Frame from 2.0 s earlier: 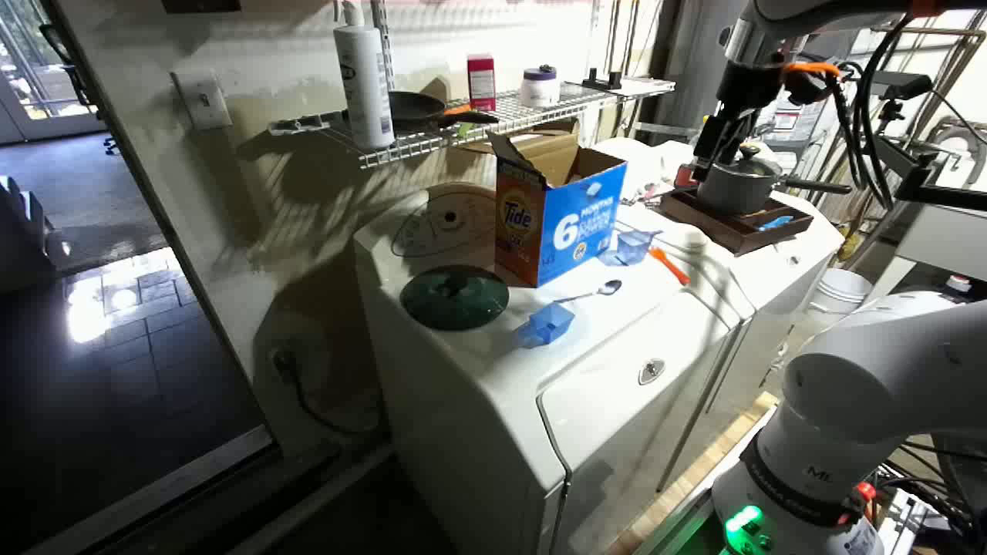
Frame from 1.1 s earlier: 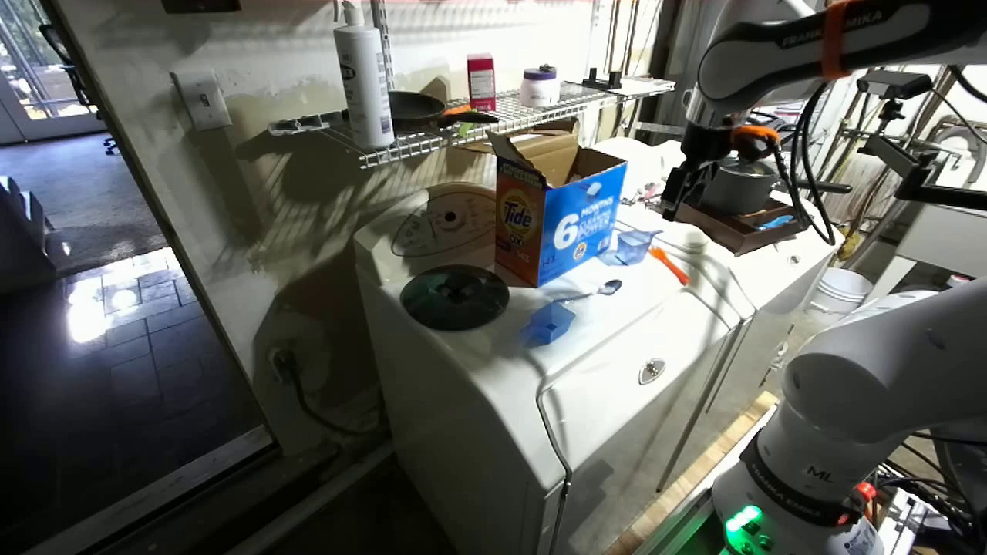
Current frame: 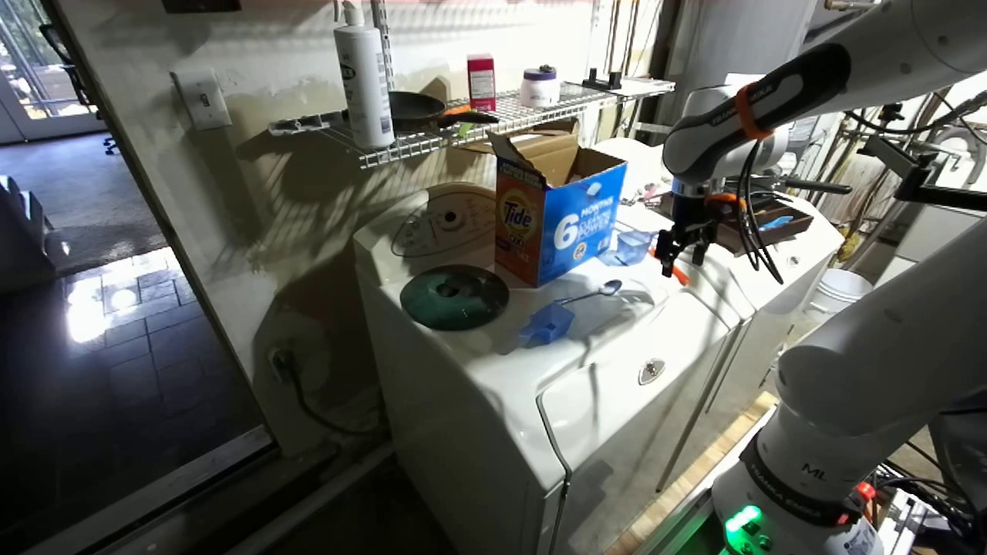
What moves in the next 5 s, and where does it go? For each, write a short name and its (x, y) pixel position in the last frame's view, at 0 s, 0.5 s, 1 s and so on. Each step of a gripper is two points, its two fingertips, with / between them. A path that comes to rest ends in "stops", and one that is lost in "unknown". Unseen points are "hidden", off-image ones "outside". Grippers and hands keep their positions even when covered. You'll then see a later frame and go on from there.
gripper: (696, 263)/(667, 275) (699, 267)/(668, 275) (691, 263)/(659, 267) (691, 264)/(659, 267) (675, 267)/(654, 269) (683, 266)/(652, 269) (683, 269)/(654, 272) stops

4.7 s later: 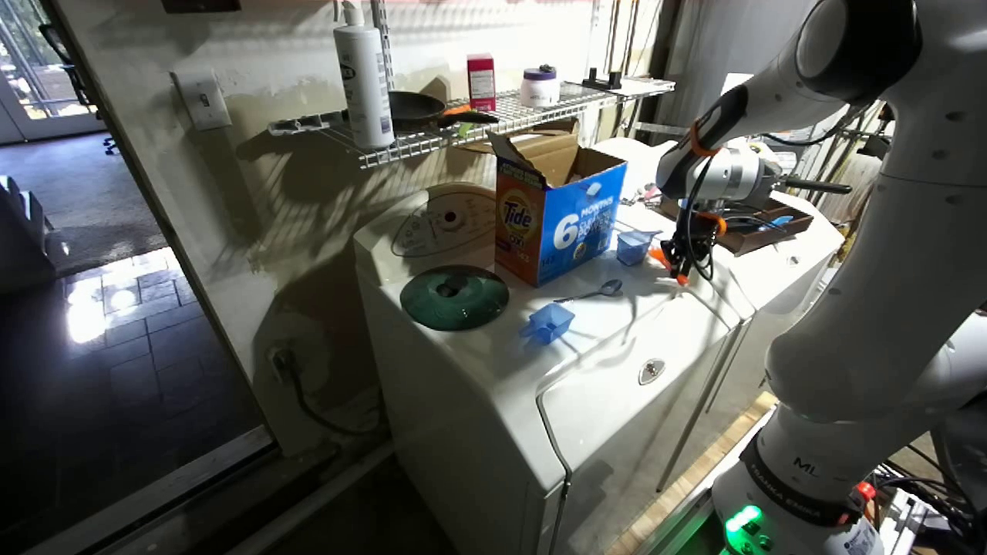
orange plastic spoon: (668, 265) (679, 256) (684, 231) (678, 185) (670, 149) (657, 140) (644, 135) (632, 136) (624, 148) (617, 151) (607, 140)
gripper: (683, 275)/(674, 276) (691, 273)/(683, 274) (712, 246)/(704, 247) (712, 199)/(705, 200) (695, 150)/(690, 149) (689, 152)/(684, 151) (663, 134)/(660, 129) (658, 141)/(652, 136) (650, 143)/(643, 140) (643, 152)/(635, 149) (628, 140)/(619, 135)

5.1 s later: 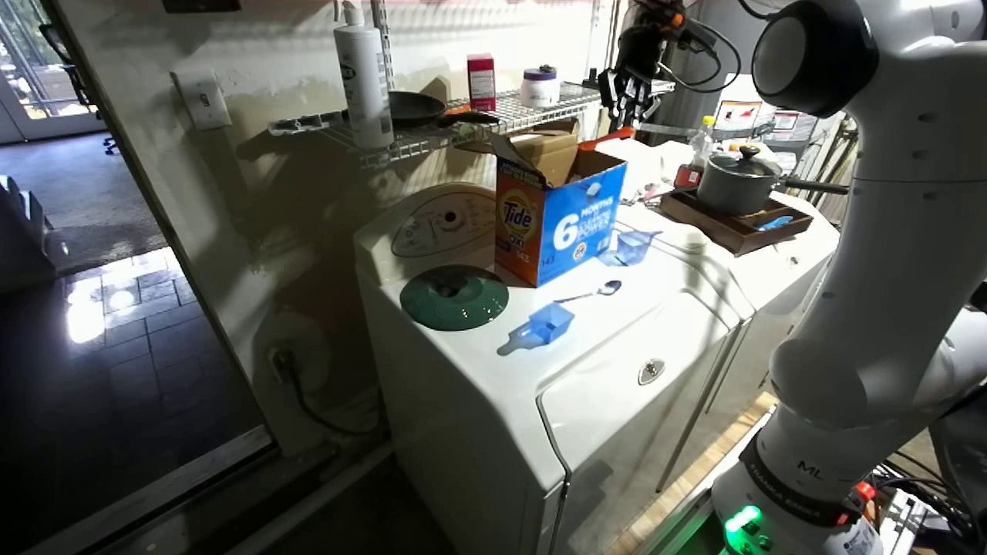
orange plastic spoon: (605, 139) (581, 151) (575, 170) (571, 171) (567, 172) (562, 173) (554, 177) (555, 181) (555, 183) hidden hidden
gripper: (625, 140)/(616, 135) (596, 152)/(586, 148) (591, 170)/(581, 168) (587, 176)/(577, 175) (588, 170)/(578, 168) (572, 172)/(562, 168) (557, 184)/(547, 180) (557, 186)/(547, 182) (558, 195)/(548, 191) (548, 200)/(540, 195) (546, 209)/(537, 205)

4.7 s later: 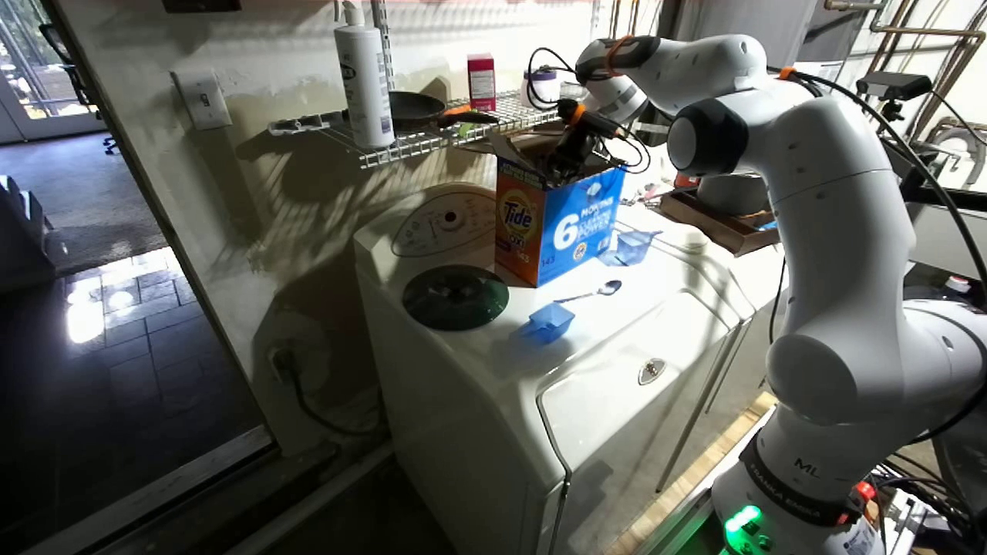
gripper: (547, 204)/(539, 200) (546, 211)/(537, 207) (544, 214)/(536, 211) (544, 216)/(536, 213) (545, 218)/(537, 215) (550, 222)/(542, 219) (551, 224)/(543, 222) (551, 225)/(542, 223) (553, 225)/(545, 224) (556, 223)/(547, 222) (557, 216)/(548, 215)

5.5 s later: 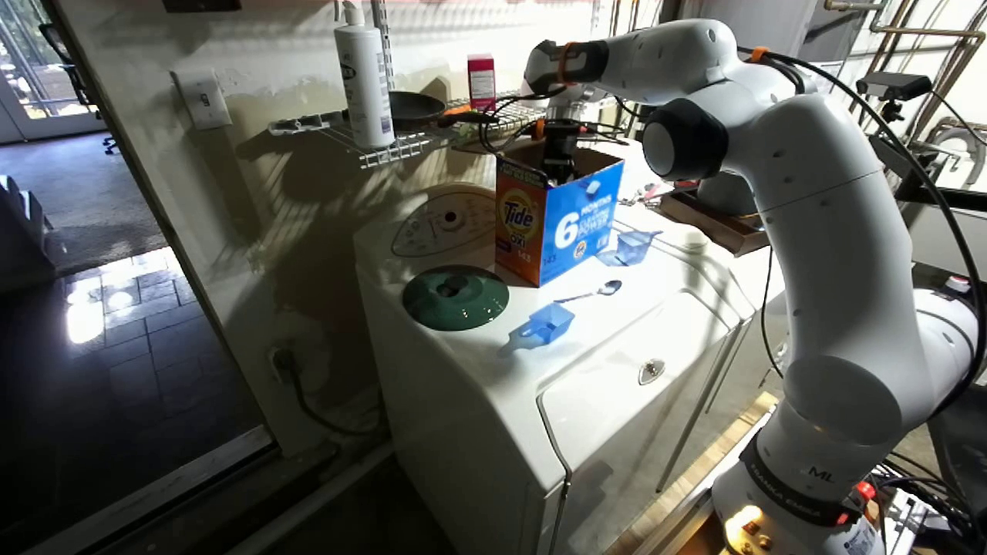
orange plastic spoon: hidden hidden hidden hidden hidden hidden (575, 175) (586, 162) (592, 157) (603, 168) (613, 178)
gripper: (557, 212)/(549, 211) (557, 210)/(548, 208) (570, 206)/(561, 205) (576, 196)/(567, 195) (584, 187)/(576, 186) (586, 179)/(577, 177) (586, 172)/(577, 171) (597, 161)/(588, 159) (601, 158)/(592, 156) (614, 166)/(605, 164) (626, 177)/(616, 175)

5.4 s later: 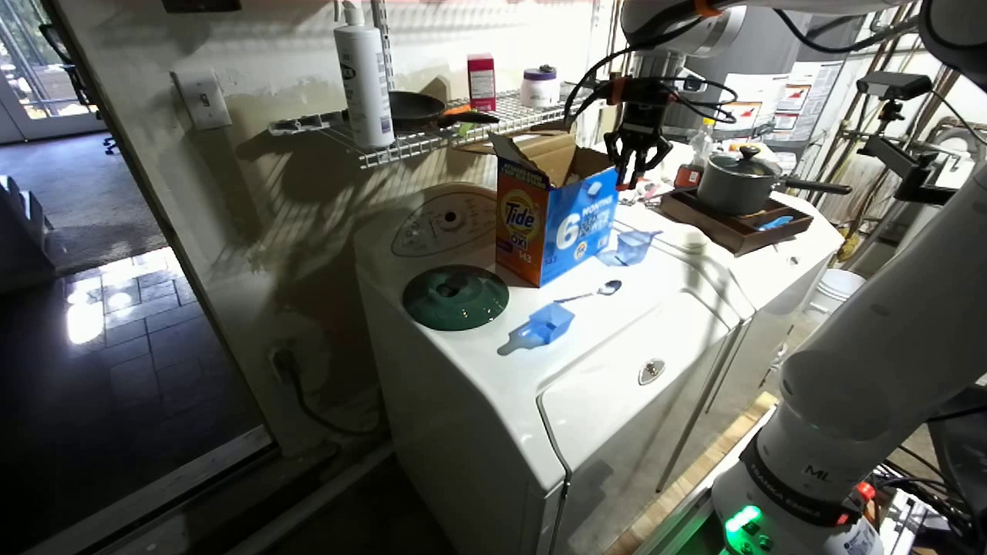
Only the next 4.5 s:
orange plastic spoon: (622, 187) (626, 201) (628, 213) (631, 223) (631, 230) (628, 230) stops
gripper: (631, 189)/(621, 187) (636, 206)/(626, 203) (636, 217)/(626, 214) (638, 227)/(627, 224) (639, 233)/(628, 230) (636, 234)/(626, 231) (632, 235)/(622, 232) stops

